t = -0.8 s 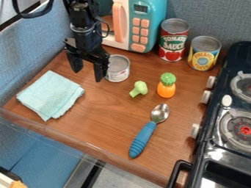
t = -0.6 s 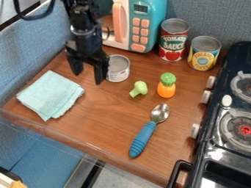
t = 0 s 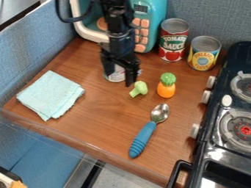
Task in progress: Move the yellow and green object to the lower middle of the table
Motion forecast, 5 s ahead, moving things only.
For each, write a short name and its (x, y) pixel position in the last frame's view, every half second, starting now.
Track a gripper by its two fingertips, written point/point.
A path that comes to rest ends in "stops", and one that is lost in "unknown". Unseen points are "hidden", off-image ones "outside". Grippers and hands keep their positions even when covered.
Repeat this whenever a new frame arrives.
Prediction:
yellow and green toy pineapple: (167, 86) (167, 86) (169, 86) (171, 87) (171, 87) (170, 88) (171, 89) (170, 86) (155, 66) (117, 87) (106, 104)
black robot gripper: (109, 75)/(129, 86) (141, 69)/(160, 80) (151, 66)/(170, 78) (161, 64)/(181, 75) (169, 72)/(188, 85) (167, 80)/(184, 94) (161, 87)/(176, 99) (159, 85)/(171, 96) (142, 66)/(156, 75) (106, 86)/(119, 96) (95, 104)/(107, 114)

